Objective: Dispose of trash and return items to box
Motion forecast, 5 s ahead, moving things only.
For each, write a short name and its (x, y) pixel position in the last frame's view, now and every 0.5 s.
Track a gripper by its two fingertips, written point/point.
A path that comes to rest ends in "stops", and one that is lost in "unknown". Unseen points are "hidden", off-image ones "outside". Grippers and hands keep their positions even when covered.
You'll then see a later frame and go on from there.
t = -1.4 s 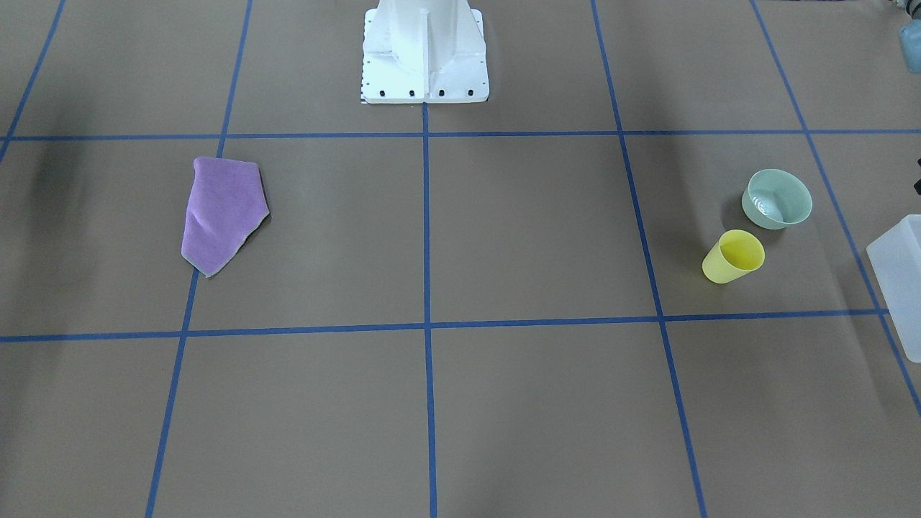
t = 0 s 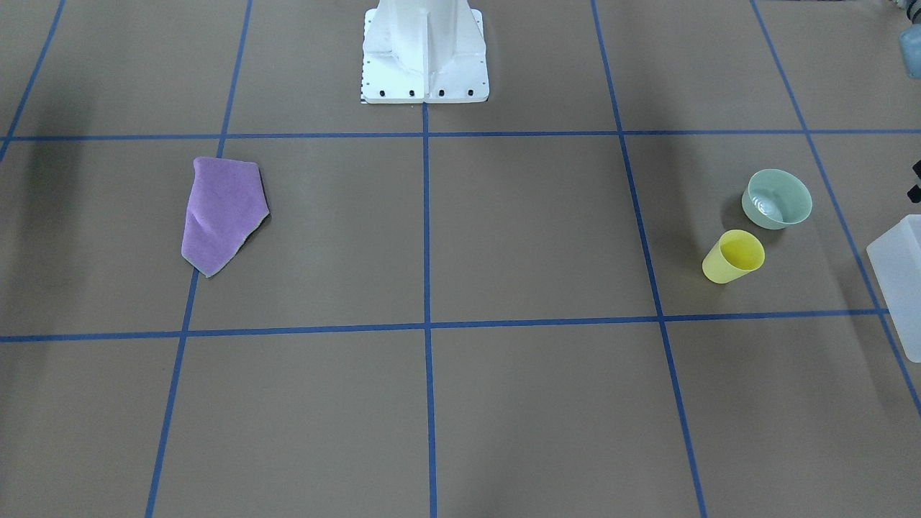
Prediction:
robot's left gripper: outside/(912, 205) (912, 235)/(858, 228) (849, 254)/(794, 246) (782, 252)/(734, 243) (767, 256)/(734, 250) (746, 257)/(745, 257) (823, 255)/(821, 255) outside outside outside outside
robot's right gripper: outside outside outside outside outside outside outside outside outside (4, 240)/outside (6, 239)/outside

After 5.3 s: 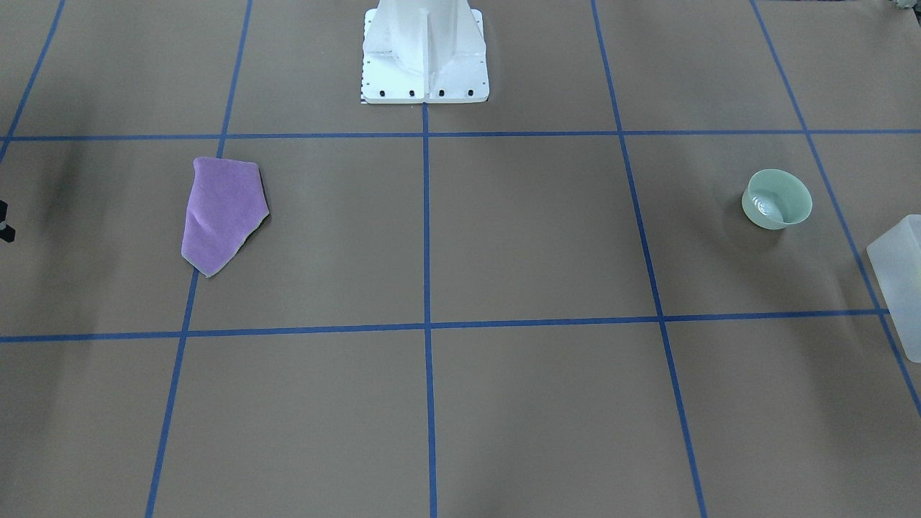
pale green bowl: (777, 199) (777, 199) (777, 199) (777, 199) (777, 199) (777, 199) (777, 199) (791, 201) (814, 205) (829, 207) hidden
robot's left gripper: outside outside outside outside/(887, 211) (849, 217)/(802, 204) (837, 226)/(795, 215) (821, 223)/(785, 212) (795, 217)/(788, 215) (805, 202)/(804, 201) (898, 235)/(897, 234) outside
robot's right gripper: (10, 239)/outside (22, 238)/outside (63, 239)/(4, 253) (75, 239)/(18, 252) (81, 241)/(24, 255) (86, 241)/(30, 254) (93, 239)/(37, 251) (95, 238)/(40, 250) (97, 238)/(42, 249) (100, 238)/(46, 249) (104, 237)/(50, 249)

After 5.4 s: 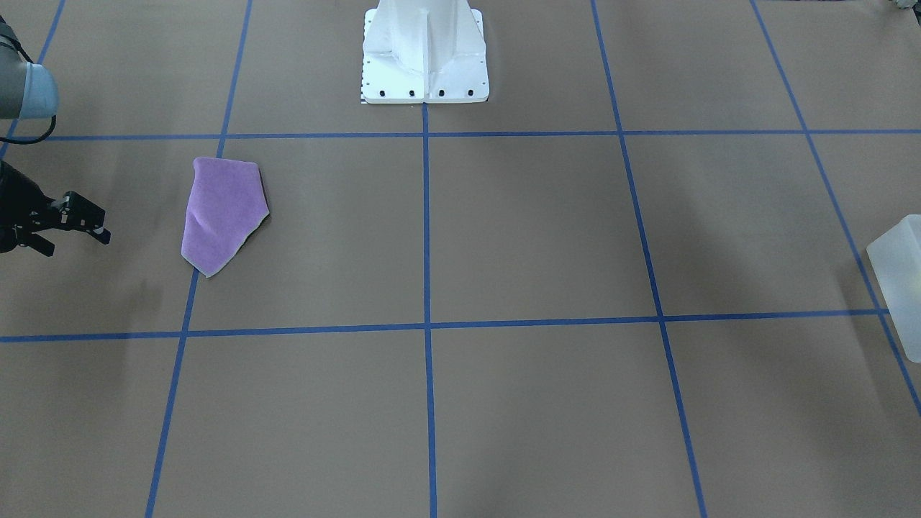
robot's left gripper: outside outside outside outside outside outside outside outside outside outside outside/(904, 277)
robot's right gripper: (106, 240)/(52, 252) (107, 243)/(53, 254) (107, 243)/(53, 254) (108, 243)/(54, 254) (111, 243)/(57, 255) (115, 243)/(62, 255) (115, 243)/(61, 255) (116, 243)/(62, 255) (137, 245)/(83, 255) (188, 237)/(138, 242) (223, 207)/(175, 209)

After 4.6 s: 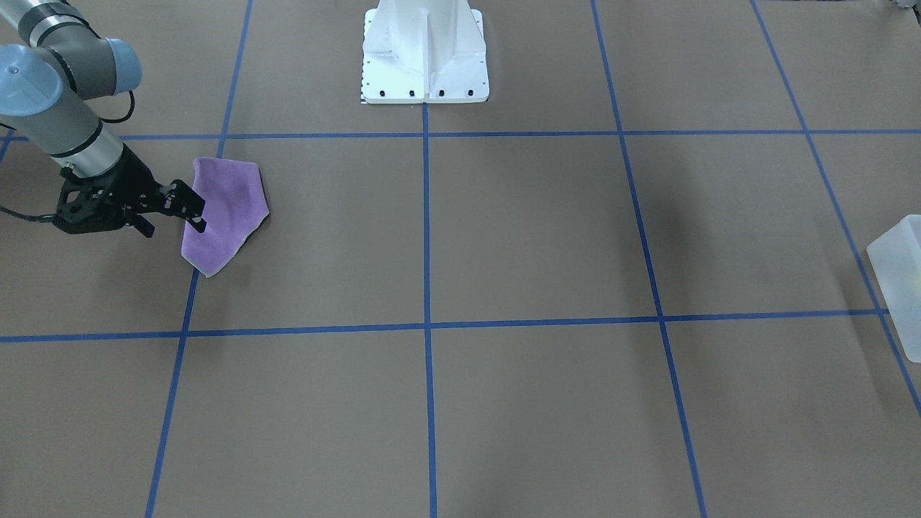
purple cloth: (223, 211) (222, 210) (221, 209) (187, 210) (144, 211) hidden hidden hidden hidden hidden hidden
robot's left gripper: outside outside/(900, 276) (893, 255)/(854, 270) (866, 250)/(826, 262) (824, 237)/(779, 245) (813, 215)/(769, 222) (818, 218)/(773, 225) (820, 216)/(775, 224) (821, 216)/(776, 224) (823, 214)/(778, 221) (837, 203)/(787, 202)
robot's right gripper: (200, 230)/(150, 235) (227, 201)/(180, 203) (219, 175)/(191, 177) (192, 173)/(190, 173) (78, 177)/(76, 177) outside outside outside outside outside outside

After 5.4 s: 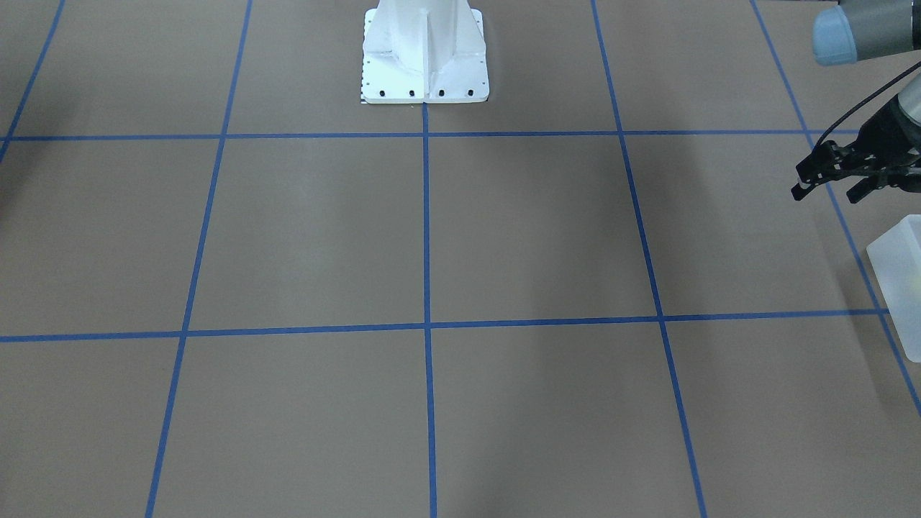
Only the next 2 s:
robot's left gripper: (867, 200)/(814, 194) (920, 202)/(865, 194) outside/(871, 191) outside/(896, 195) outside/(911, 183)

